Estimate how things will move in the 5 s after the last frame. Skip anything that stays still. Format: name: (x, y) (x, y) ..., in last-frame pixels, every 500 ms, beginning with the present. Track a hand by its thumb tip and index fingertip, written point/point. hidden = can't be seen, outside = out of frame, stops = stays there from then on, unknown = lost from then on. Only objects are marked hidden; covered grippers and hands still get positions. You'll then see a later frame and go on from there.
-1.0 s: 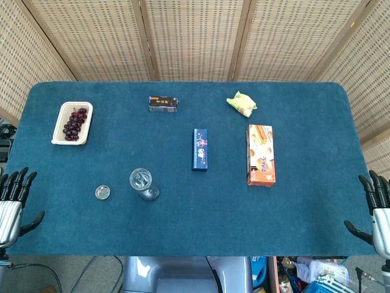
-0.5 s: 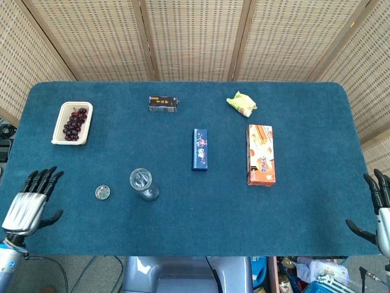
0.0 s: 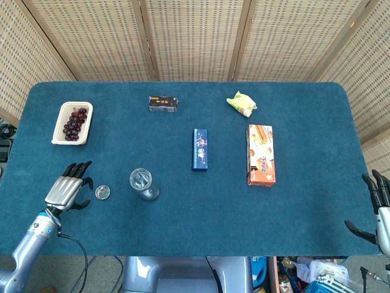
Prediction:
small round metal strainer: (102, 192) (102, 192) (102, 192) (102, 192) (102, 192) (97, 188) (85, 168) (118, 168) (137, 175) (140, 178) (141, 179)
left robot hand: (88, 201)/(92, 187) (95, 198)/(97, 186) (97, 195)/(100, 188) (98, 194)/(100, 188) (100, 193)/(102, 189) (95, 188)/(96, 184) (83, 169)/(84, 165) (115, 167)/(116, 164) (135, 173)/(136, 170) (137, 177)/(141, 167) (133, 177)/(146, 144)

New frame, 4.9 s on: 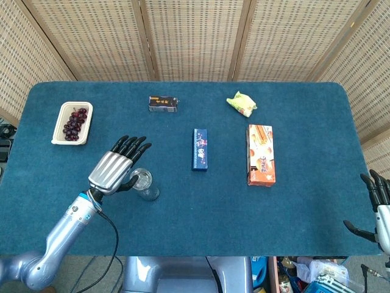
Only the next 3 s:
left robot hand: (136, 177)/(150, 145) (121, 177)/(133, 143) (107, 186)/(125, 175) (118, 190)/(135, 181) (124, 191)/(139, 184) (126, 191)/(140, 184) (111, 184)/(124, 162)

